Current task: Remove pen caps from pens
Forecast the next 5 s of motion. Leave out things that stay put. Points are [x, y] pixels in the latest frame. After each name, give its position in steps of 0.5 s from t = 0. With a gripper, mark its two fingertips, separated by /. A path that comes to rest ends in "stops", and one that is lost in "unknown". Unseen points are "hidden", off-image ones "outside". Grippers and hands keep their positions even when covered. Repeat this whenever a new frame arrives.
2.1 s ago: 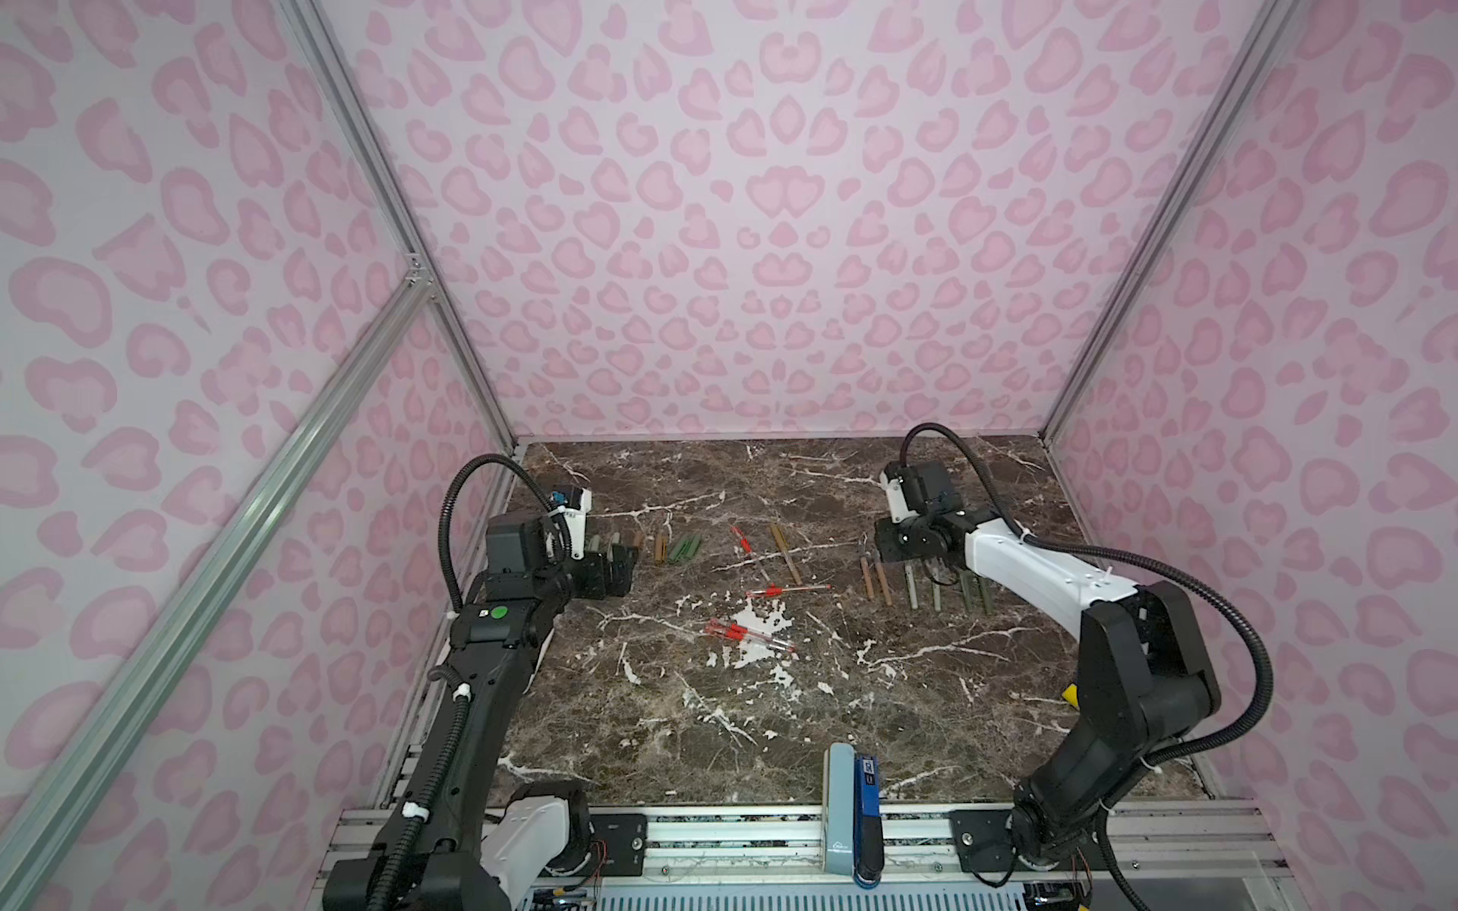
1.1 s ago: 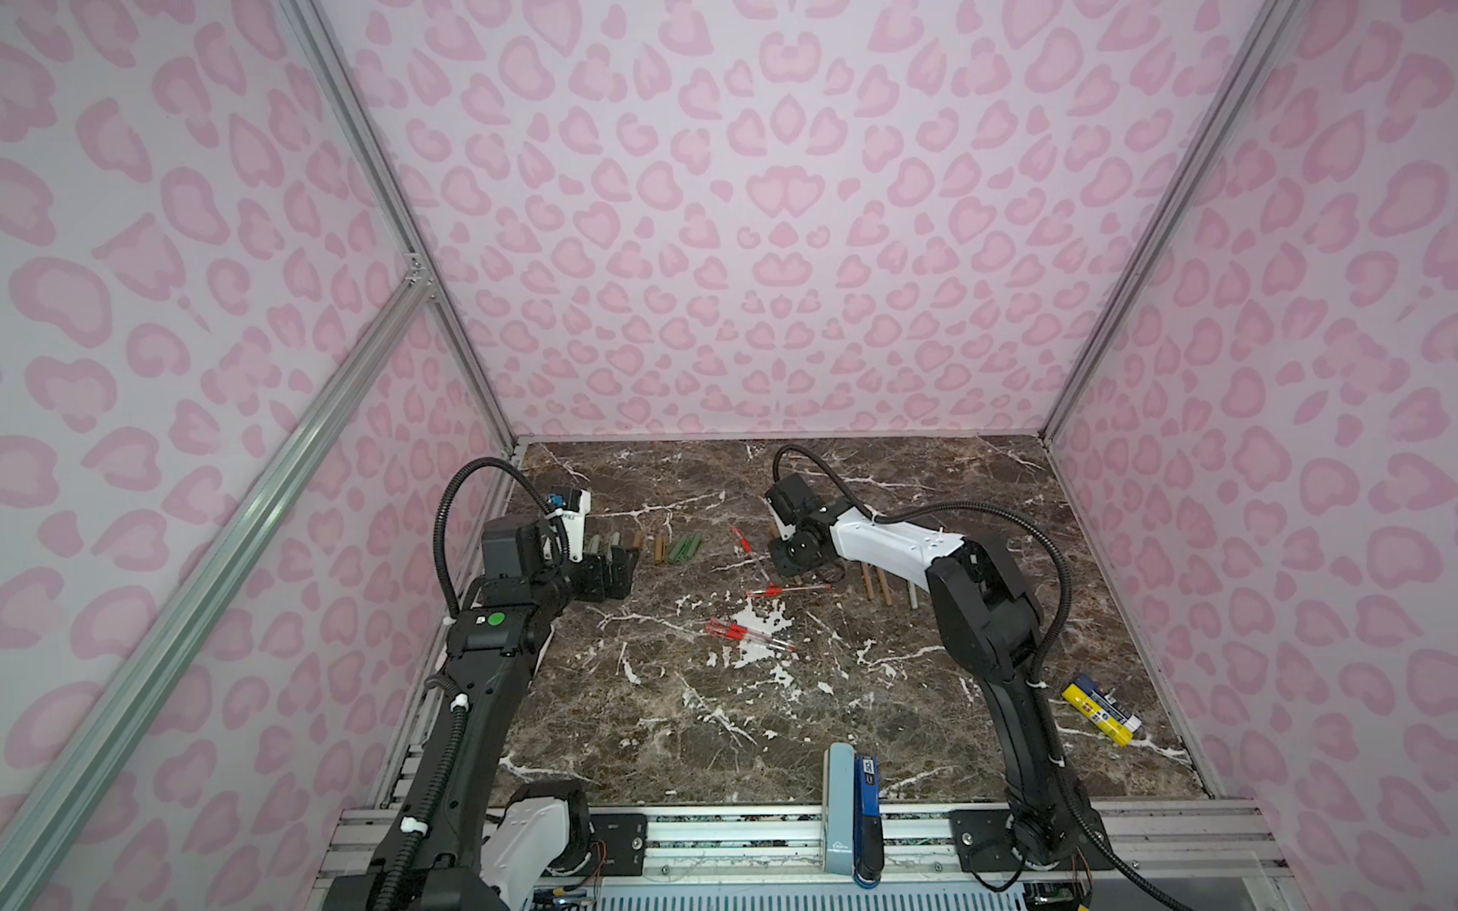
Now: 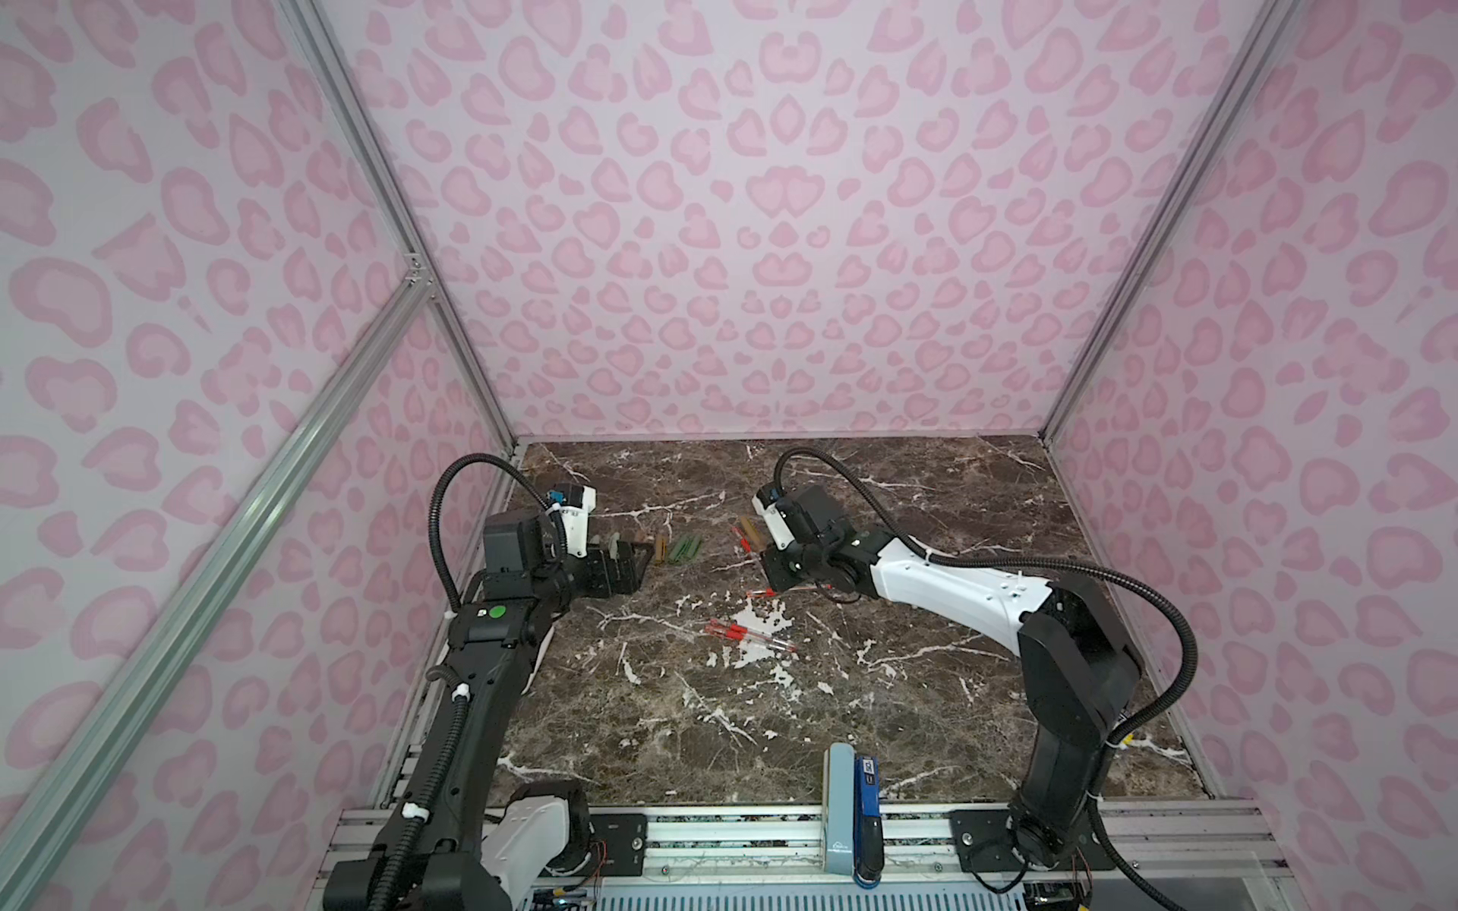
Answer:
brown pen body: [754, 549] [681, 567] [668, 567] [662, 569] [664, 580] [724, 580] [798, 576] [856, 567] [855, 560] [846, 565] [843, 572]
brown pen cap: [743, 528] [670, 547] [653, 548] [647, 551] [645, 558] [640, 545] [634, 527] hidden hidden hidden hidden
robot's left gripper: [600, 548]/[651, 548] [638, 541]/[670, 537] [650, 543]/[663, 541] [652, 542]/[657, 541] [649, 547]/[654, 547] [633, 529]/[638, 528] [628, 523]/[633, 522] [625, 523]/[631, 522] [633, 526]/[639, 526] stops
robot's right gripper: [765, 560]/[767, 559] [678, 577]/[680, 575] [666, 577]/[668, 576] [656, 580]/[666, 572] [660, 586]/[663, 583] [715, 616]/[718, 614] [782, 590]/[785, 588] [856, 578]/[860, 577] [864, 568]/[868, 568] [850, 571]/[854, 570] [844, 565]/[858, 564]

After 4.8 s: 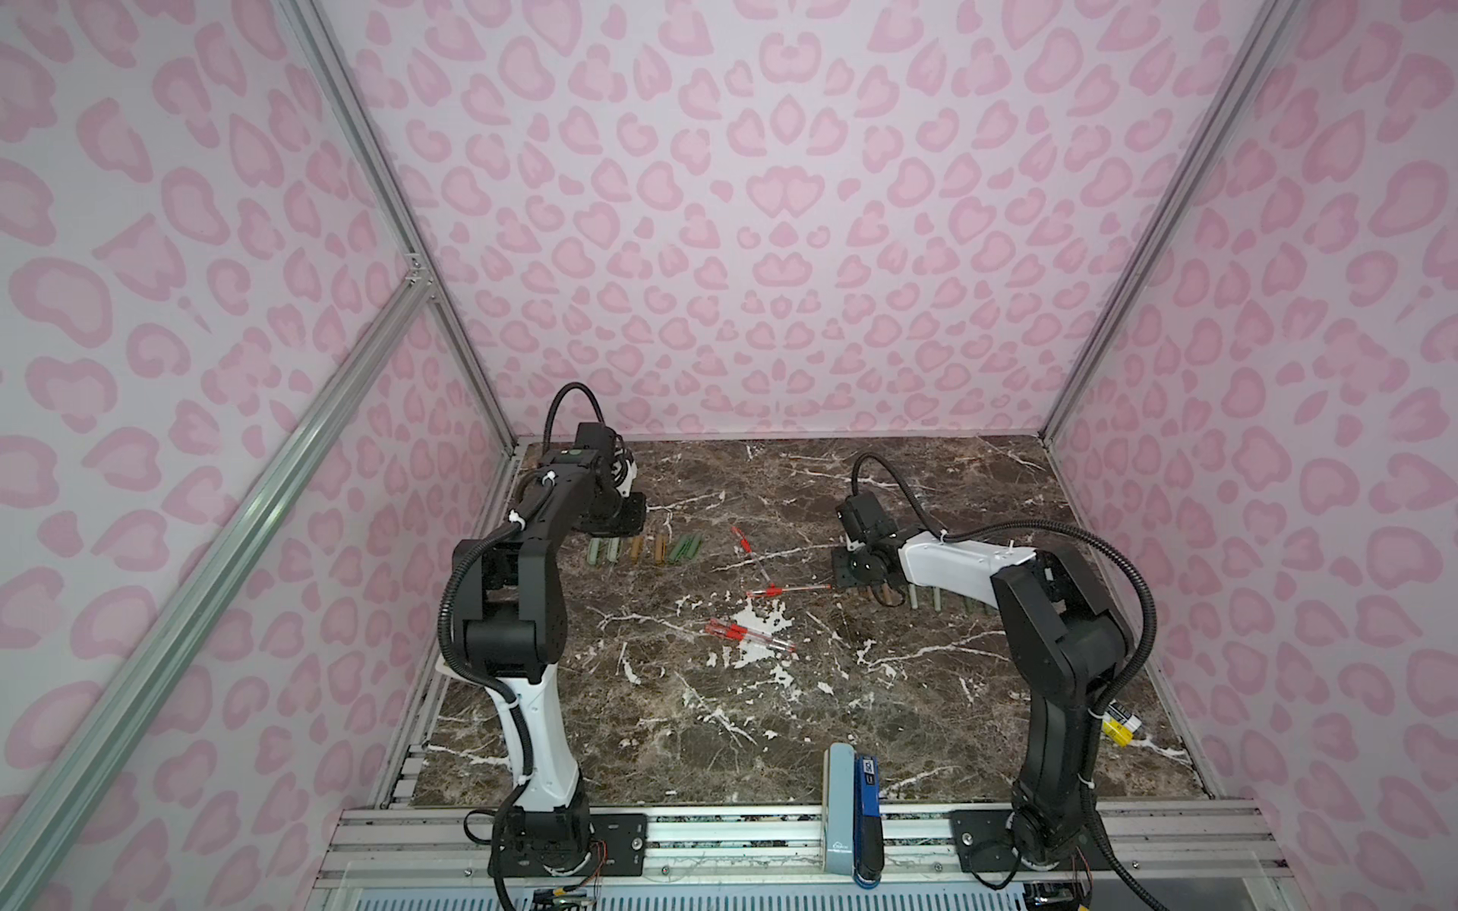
robot's left gripper: [632, 531]/[639, 531] [635, 532]/[642, 532] [643, 540]/[650, 540] [643, 547]/[654, 547] [637, 532]/[659, 533] [605, 548]/[658, 555] [588, 567]/[645, 576] [591, 557]/[647, 566] [589, 556]/[645, 564] stops
robot's right gripper: [842, 571]/[855, 570] [862, 550]/[877, 549] [941, 581]/[986, 587] [964, 593]/[1020, 600] [942, 600]/[990, 600] [873, 603]/[910, 582] [805, 607]/[825, 576] [794, 609]/[809, 578] [793, 605]/[798, 594] [794, 608]/[795, 606] [783, 590]/[784, 588]

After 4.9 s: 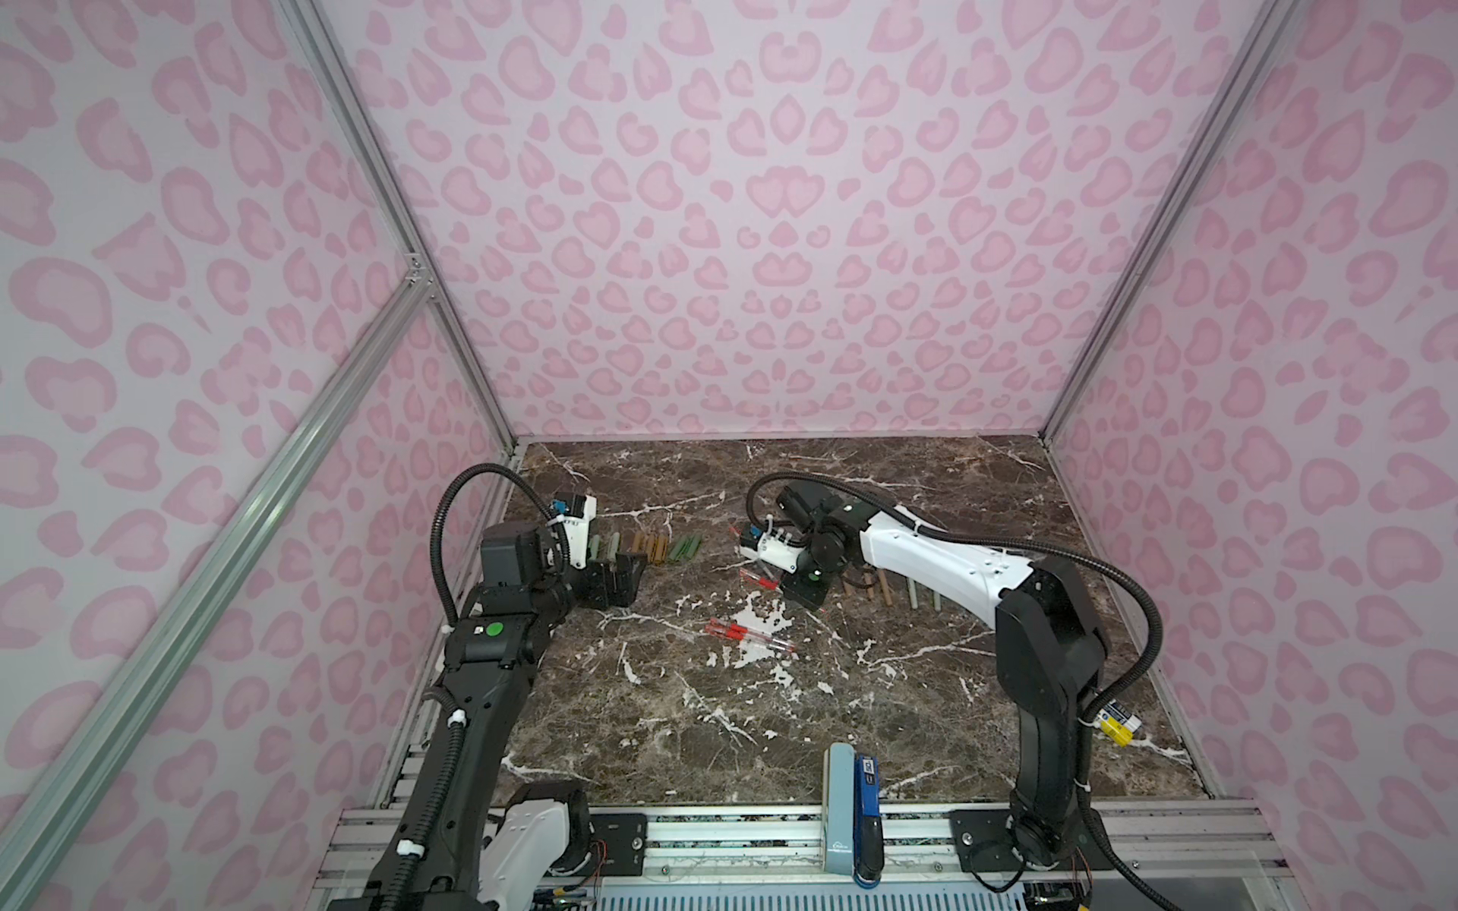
red gel pen: [779, 588] [722, 574] [681, 583] [668, 589] [665, 590] [672, 605] [703, 635] [792, 622] [862, 618] [904, 641] [939, 662]
clear red pen cap: [754, 576] [704, 551] [661, 559] [651, 566] [648, 567] [652, 580] [649, 578] [636, 572] hidden hidden hidden
robot's left gripper: [590, 551]/[644, 558] [637, 558]/[673, 563] [656, 559]/[676, 563] [657, 555]/[663, 556] [656, 556]/[660, 556] [655, 565]/[659, 566] [651, 560]/[655, 561] [636, 566]/[641, 566] [624, 596]/[629, 596] [615, 613]/[620, 613] [609, 618]/[615, 618]
robot's right gripper: [788, 596]/[789, 594] [729, 587]/[731, 586] [676, 596]/[677, 594] [665, 602]/[666, 600] [657, 607]/[667, 597] [659, 614]/[661, 612] [704, 661]/[706, 659] [780, 617]/[782, 616] [894, 626]/[897, 626] [936, 645]/[939, 645] [939, 663]/[942, 663]

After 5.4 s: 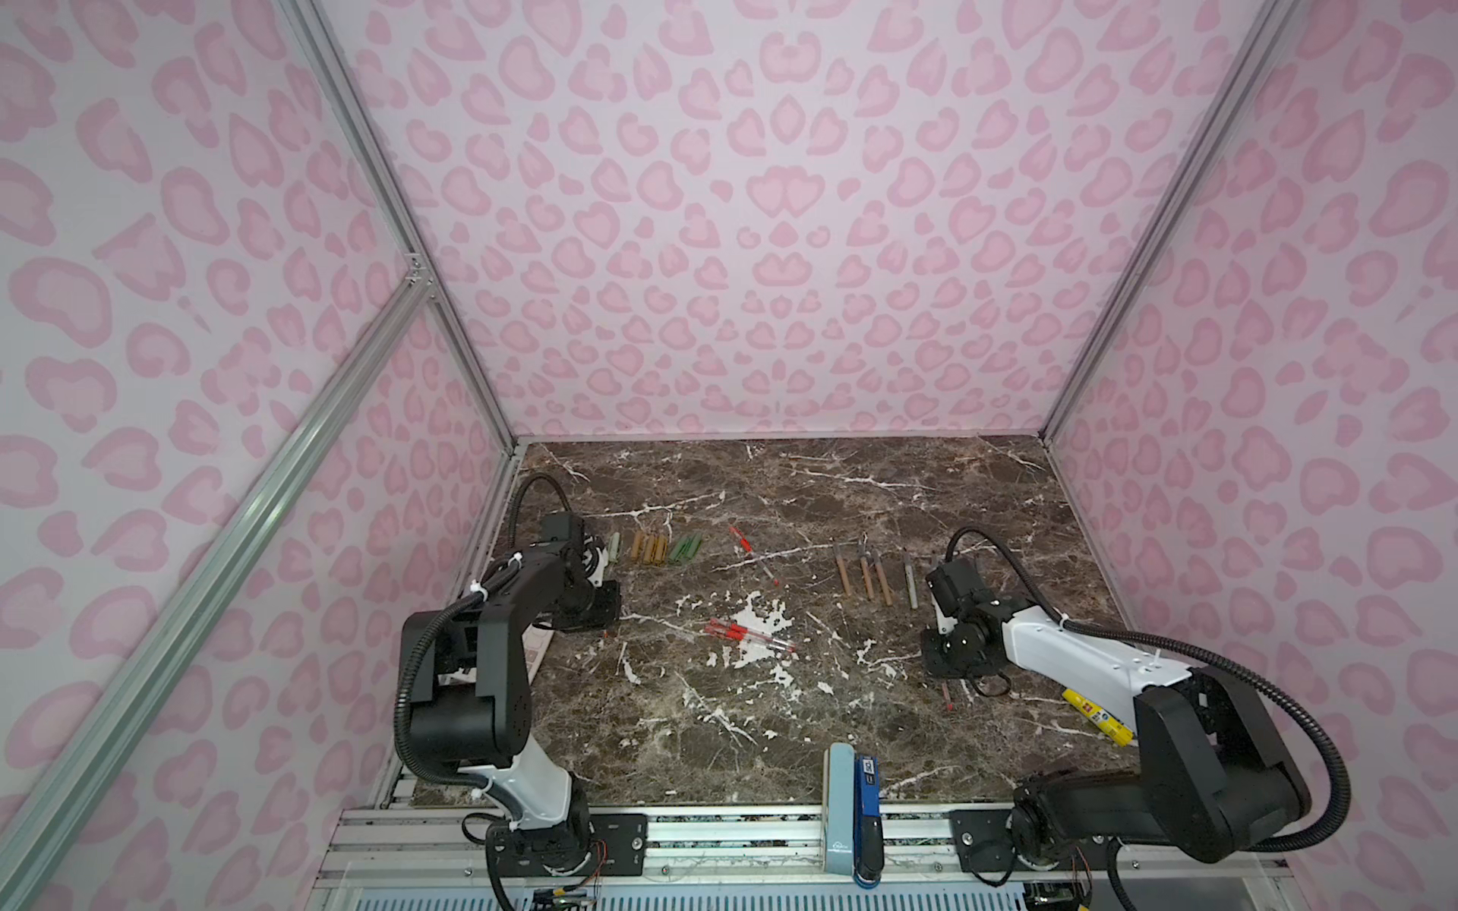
red gel pen: [750, 551] [750, 551] [750, 551] [750, 551] hidden hidden hidden hidden [715, 553] [676, 562] [660, 568]
clear red pen cap: [736, 531] [736, 531] [736, 531] [736, 531] hidden hidden hidden [724, 522] [702, 526] [662, 533] [647, 543]
robot's left gripper: [607, 623]/[612, 622] [605, 626]/[612, 625] [600, 624]/[618, 622] [586, 614]/[624, 612] [580, 595]/[628, 599] [580, 589]/[630, 594] [578, 586]/[629, 590] [580, 566]/[630, 568] [598, 529]/[641, 521] [640, 541]/[661, 535] [649, 539]/[654, 537]
robot's right gripper: [933, 666]/[947, 666] [932, 637]/[958, 638] [927, 611]/[966, 612] [840, 572]/[873, 563] [754, 554]/[779, 542] [747, 563]/[761, 555] [757, 566]/[758, 566] [765, 568]/[766, 568] [721, 577]/[723, 576] [675, 586]/[676, 585] [661, 591]/[663, 590]

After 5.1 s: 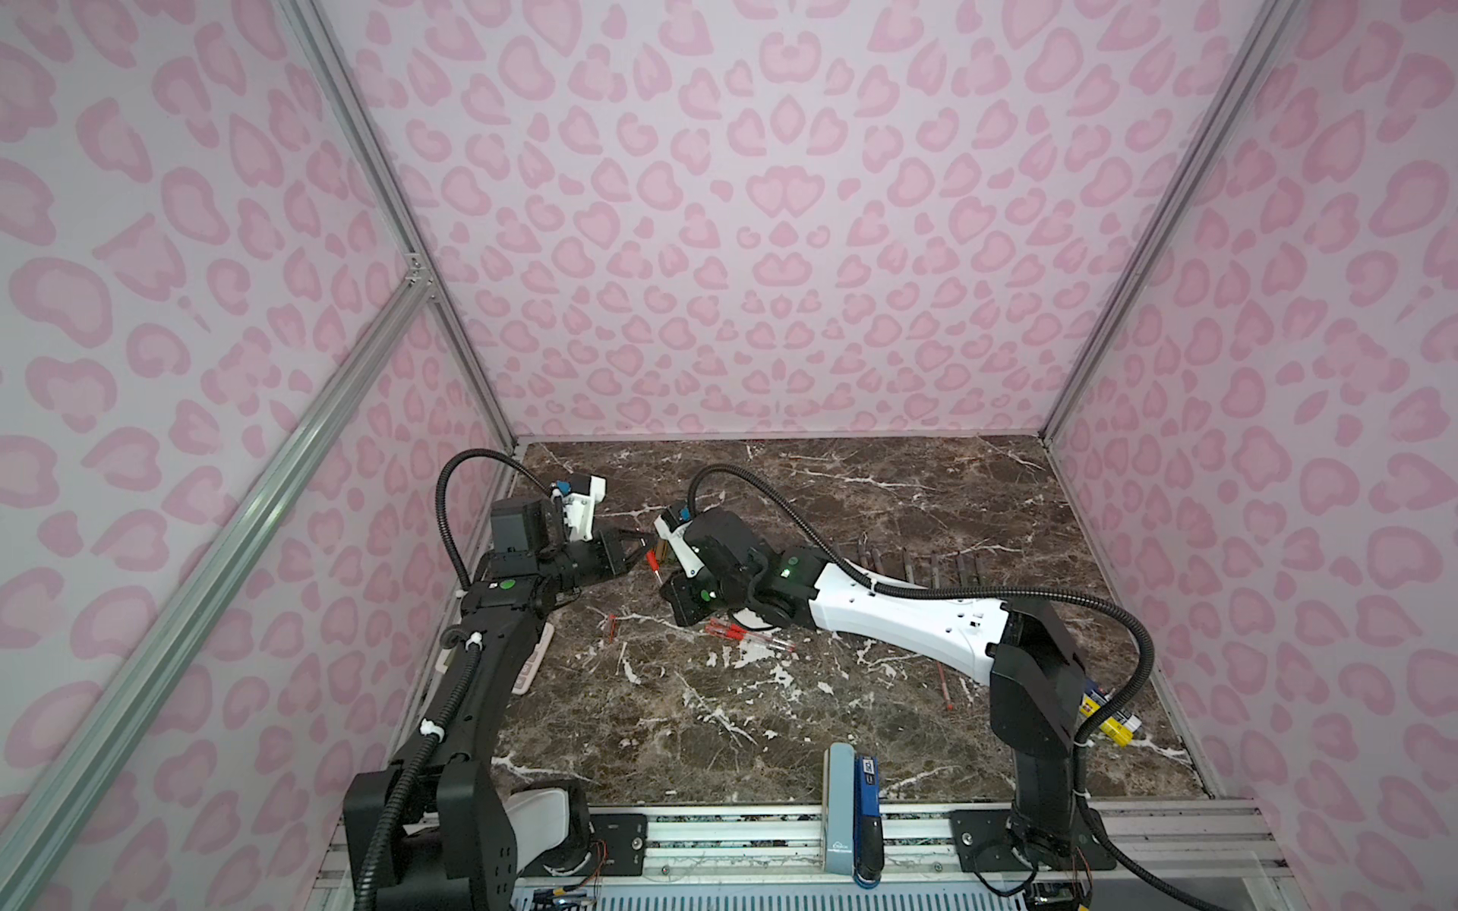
red gel pen: [658, 569] [656, 569] [661, 581] [717, 598] [772, 616] [842, 621] [894, 641] [917, 656] [928, 667] stops
clear red pen cap: [645, 544] [642, 544] [645, 556] [639, 568] [632, 581] [637, 609] hidden hidden [627, 629] stops
robot's left gripper: [651, 540]/[654, 539] [650, 539]/[653, 538] [651, 550]/[654, 549] [642, 540]/[646, 538] [628, 577]/[633, 576] [633, 615]/[638, 614] [636, 626]/[641, 625] [631, 628]/[636, 627] [621, 626]/[639, 625] [608, 610]/[643, 610] [594, 597]/[642, 599]
robot's right gripper: [662, 592]/[664, 591] [652, 583]/[665, 576] [659, 599]/[661, 597] [711, 652]/[714, 650] [764, 626]/[767, 625] [839, 627]/[842, 626] [895, 652]/[899, 652] [915, 653]/[918, 653] [922, 660]/[925, 660] [924, 668]/[927, 668] [920, 654]/[932, 654]

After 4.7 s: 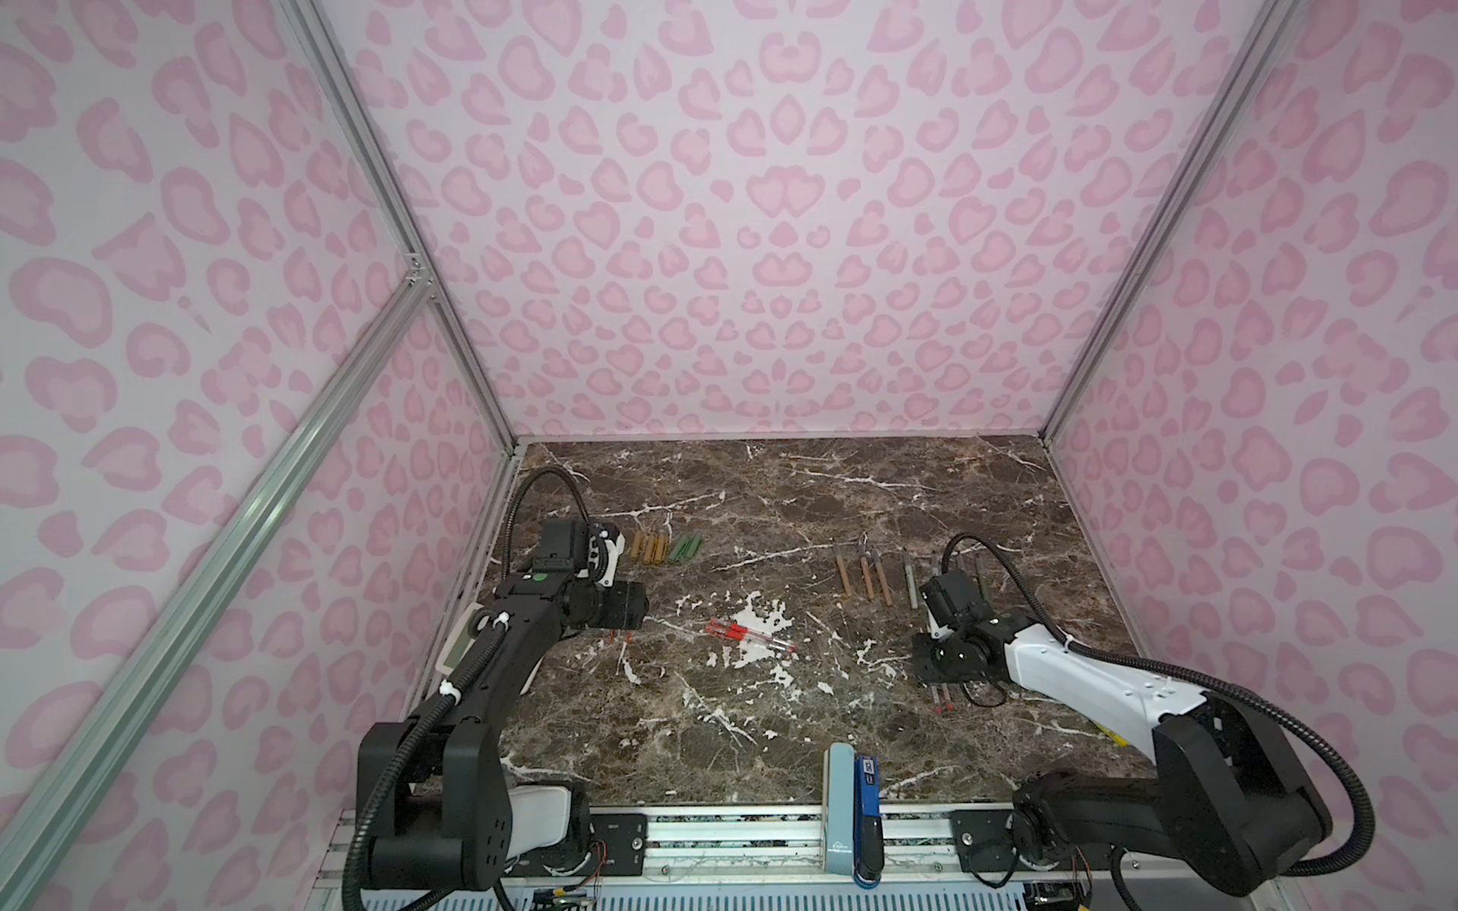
red gel pen: [734, 631] [734, 631] [734, 631] [734, 631] [742, 624] [750, 616] [771, 594] [721, 580] [678, 606] [668, 609] [666, 604]
robot's left gripper: [602, 604]/[647, 606] [588, 594]/[637, 594] [575, 593]/[629, 592] [572, 589]/[627, 587] [572, 589]/[626, 587] [571, 587]/[625, 586] [584, 576]/[634, 575] [632, 576]/[661, 574] [646, 575]/[666, 571] stops
robot's right gripper: [923, 664]/[933, 665] [900, 631]/[918, 631] [802, 619]/[824, 608] [756, 622]/[770, 607] [757, 636]/[768, 622] [762, 626]/[764, 623] [782, 603]/[783, 601] [731, 593]/[733, 592] [671, 615]/[673, 614] [667, 620]/[669, 619] [656, 618]/[667, 609]

